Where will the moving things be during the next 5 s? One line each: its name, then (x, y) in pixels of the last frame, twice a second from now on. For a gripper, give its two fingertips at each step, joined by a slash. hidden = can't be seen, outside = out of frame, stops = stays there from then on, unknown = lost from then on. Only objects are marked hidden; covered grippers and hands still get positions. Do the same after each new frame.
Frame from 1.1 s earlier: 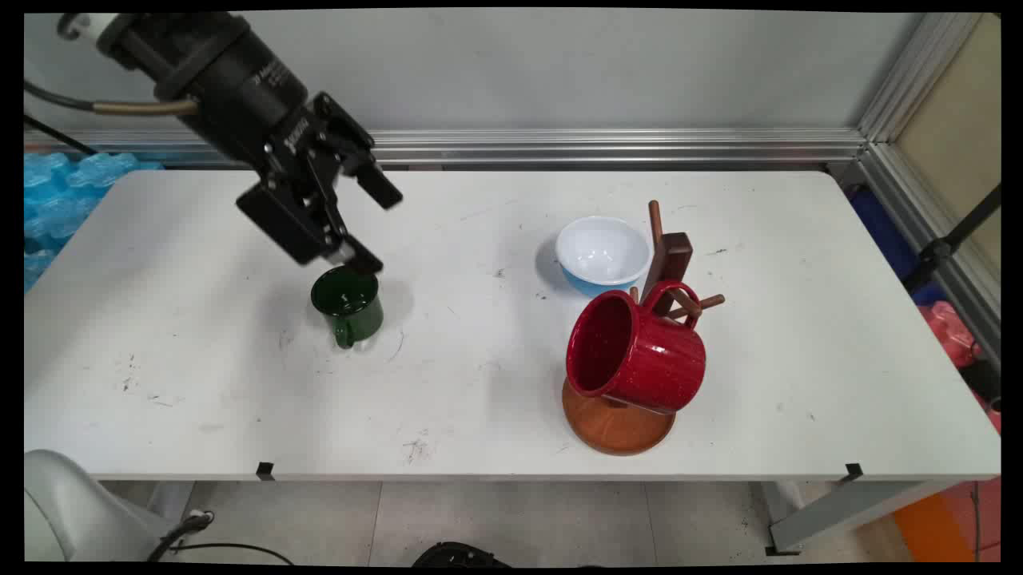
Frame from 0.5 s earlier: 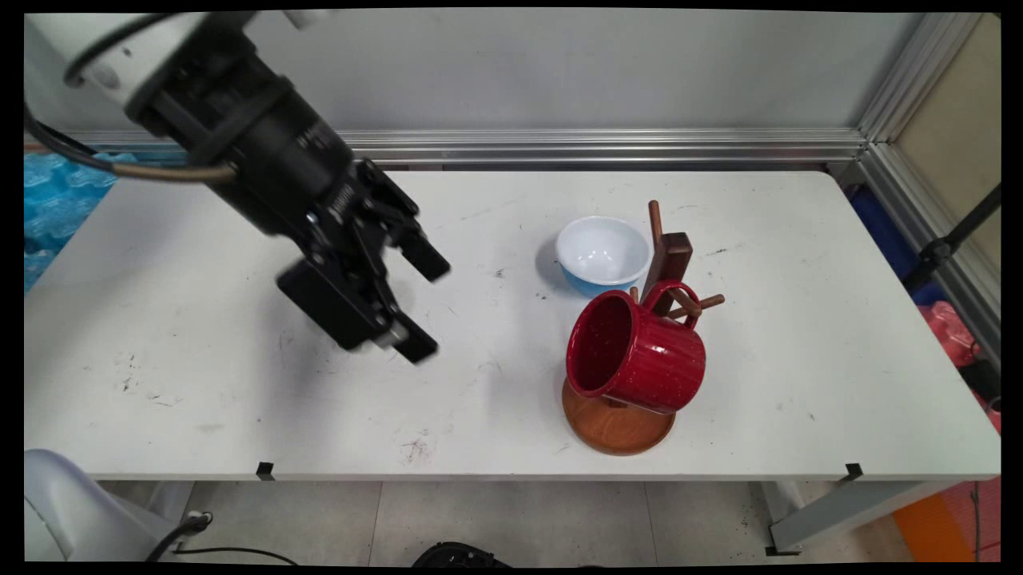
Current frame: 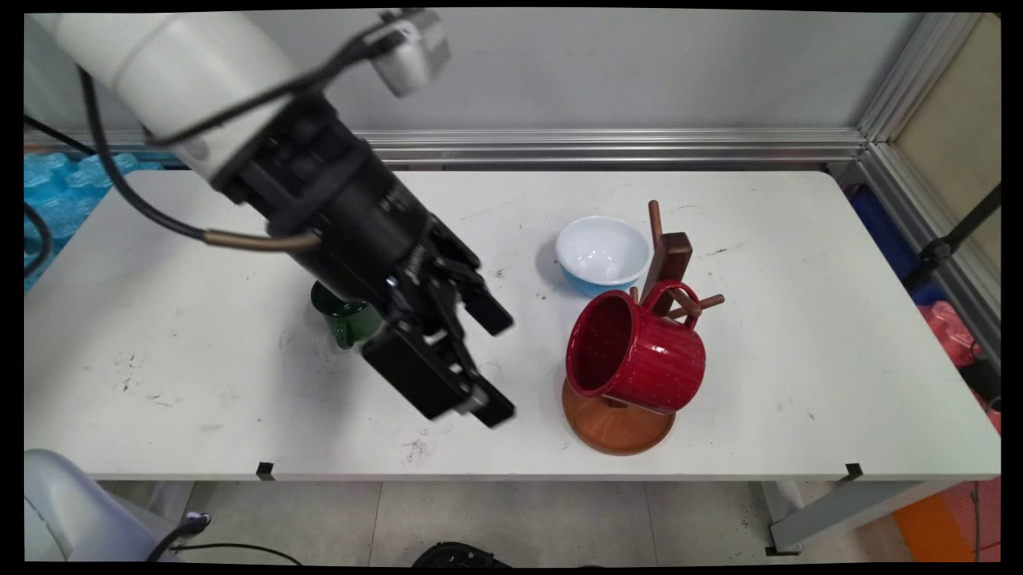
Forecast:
red mug: (639, 350) (639, 350) (639, 350) (639, 350) (639, 350) (648, 346) (652, 337) (649, 328) (648, 327) (646, 335) (637, 339)
black robot gripper: (505, 417)/(505, 326) (575, 436)/(559, 345) (623, 438)/(597, 350) (641, 423)/(618, 357) (647, 408)/(632, 374) (647, 387)/(640, 375) (638, 368)/(636, 358) (631, 352)/(630, 343) (625, 348)/(626, 340) (620, 357)/(621, 348) (608, 361)/(610, 352)

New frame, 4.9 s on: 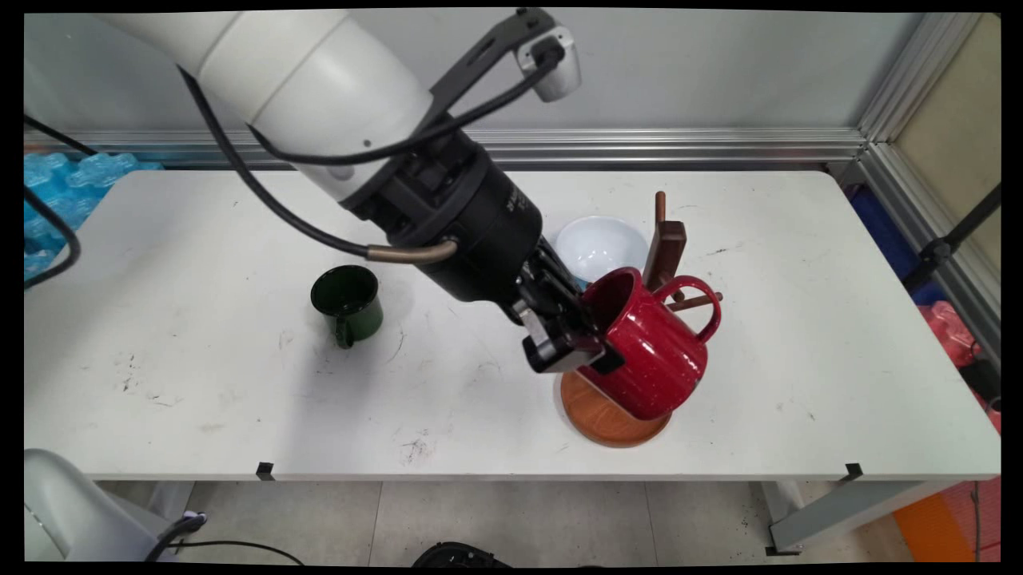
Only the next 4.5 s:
red mug: (644, 342) (590, 322) (537, 300) (487, 228) (433, 151) (392, 116) (364, 127) (350, 152) (344, 181) (338, 210)
black robot gripper: (615, 364)/(617, 355) (560, 342)/(562, 332) (505, 318)/(508, 308) (457, 241)/(460, 233) (405, 164)/(410, 157) (368, 130)/(374, 125) (340, 140)/(346, 135) (326, 164)/(332, 159) (320, 192)/(326, 187) (314, 220)/(320, 215)

